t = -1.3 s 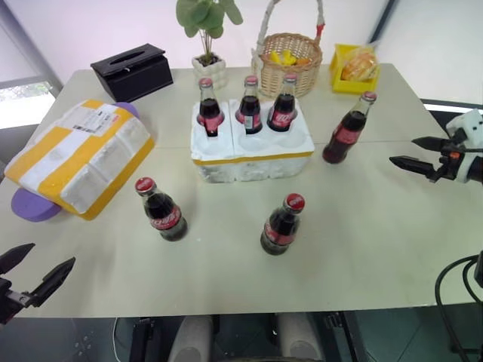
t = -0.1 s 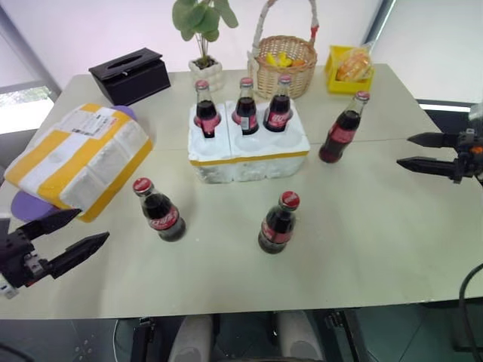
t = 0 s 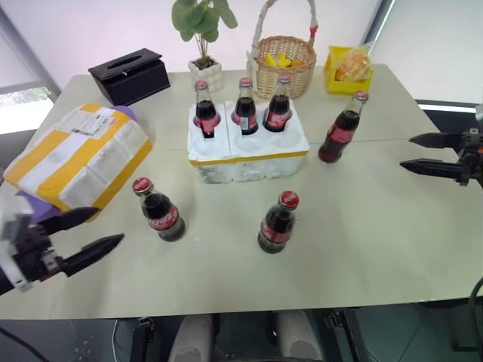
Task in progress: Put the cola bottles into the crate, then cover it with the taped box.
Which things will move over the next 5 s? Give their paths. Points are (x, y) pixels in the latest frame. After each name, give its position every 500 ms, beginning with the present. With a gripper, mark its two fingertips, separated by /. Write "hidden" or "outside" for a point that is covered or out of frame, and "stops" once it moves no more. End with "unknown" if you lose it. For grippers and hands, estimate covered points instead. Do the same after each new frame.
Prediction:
glass cola bottle: (161, 211) (161, 211) (161, 211) (161, 211) (156, 172) (151, 132) (185, 110) (208, 128) (214, 139) stops
left gripper: (100, 209)/(125, 235) (125, 206)/(145, 232) (150, 204)/(166, 229) (171, 204)/(181, 227) (171, 169)/(181, 190) (171, 135)/(181, 153) (202, 113)/(211, 129) (220, 118)/(228, 138) (202, 131)/(206, 159) (194, 157)/(195, 191) (206, 168)/(206, 203)
right gripper: (408, 140)/(399, 164) (403, 140)/(399, 168) (399, 141)/(399, 173) (389, 147)/(396, 183) (384, 143)/(393, 184) (378, 140)/(391, 185) (371, 135)/(381, 178) (369, 132)/(374, 174) (368, 150)/(369, 187) (350, 182)/(351, 219) (309, 203)/(309, 241)

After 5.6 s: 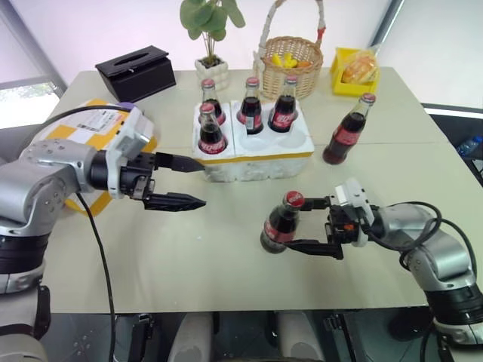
glass cola bottle: (214, 139) (214, 139) (214, 139) (210, 139) (206, 139) (203, 140) (203, 140) (202, 140) (197, 140) (202, 140) (203, 140)
glass cola bottle: (281, 224) (284, 224) (286, 224) (281, 180) (267, 136) (256, 103) (257, 110) (254, 123) (242, 133) (246, 134) (247, 134)
glass cola bottle: (349, 131) (349, 131) (349, 131) (346, 131) (342, 130) (339, 129) (339, 129) (338, 129) (334, 127) (338, 129) (339, 129)
white foam box with yellow tape and purple handles: (84, 157) (84, 157) (84, 157) (81, 158) (76, 159) (73, 161) (73, 161) (72, 161) (67, 164) (72, 161) (73, 161)
left gripper: (205, 168)/(206, 203) (205, 167)/(206, 202) (205, 167)/(207, 201) (201, 164)/(206, 198) (197, 160)/(206, 194) (193, 155)/(205, 188) (192, 152)/(204, 184) (192, 153)/(205, 186) (195, 150)/(208, 183) (191, 138)/(208, 169) (209, 139)/(223, 172)
right gripper: (285, 205)/(282, 243) (278, 209)/(277, 241) (270, 212)/(272, 240) (266, 173)/(265, 196) (255, 131)/(248, 148) (246, 100)/(235, 112) (247, 106)/(237, 119) (246, 118)/(234, 134) (247, 119)/(231, 142) (305, 120)/(284, 141) (346, 132)/(317, 145)

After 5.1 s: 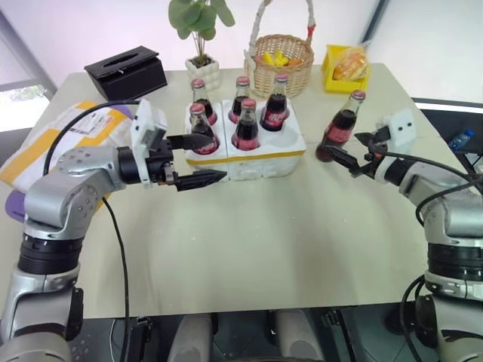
glass cola bottle: (339, 129) (339, 129) (336, 129) (325, 93) (306, 86) (287, 115) (281, 133) stops
left gripper: (214, 140)/(227, 173) (213, 145)/(226, 177) (211, 141)/(225, 175) (210, 141)/(223, 174) (204, 140)/(220, 173) (203, 140)/(219, 172) (185, 142)/(203, 174) (113, 158)/(137, 188) (74, 177)/(88, 197) (51, 190)/(57, 204) (49, 198)/(53, 207)
right gripper: (354, 135)/(323, 146) (347, 123)/(325, 131) (338, 123)/(317, 134) (320, 92)/(300, 103) (296, 89)/(278, 102) (282, 113)/(265, 129) (290, 113)/(272, 137) (337, 97)/(320, 128) (336, 105)/(329, 140) (336, 108)/(334, 145) (341, 100)/(337, 138)

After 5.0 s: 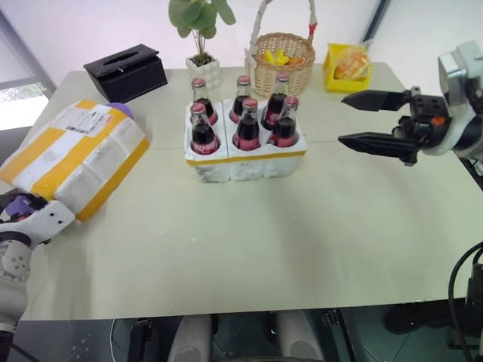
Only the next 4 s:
white foam box with yellow tape and purple handles: (74, 159) (72, 153) (57, 114) (104, 23) (230, 36) (248, 60) (251, 100) (251, 106) (252, 106)
left gripper: (49, 198)/(53, 207) (48, 196)/(51, 204) (12, 152)/(17, 161) (30, 47)/(35, 59) (134, 40)/(139, 54) (158, 61)/(161, 72) (176, 91)/(177, 101) (174, 94)/(172, 124) (126, 126)/(142, 157)
right gripper: (341, 100)/(337, 138) (340, 100)/(337, 140) (342, 104)/(339, 142) (345, 108)/(340, 144) (352, 108)/(343, 141) (358, 106)/(348, 140) (362, 106)/(350, 140) (359, 109)/(349, 142) (358, 122)/(349, 152)

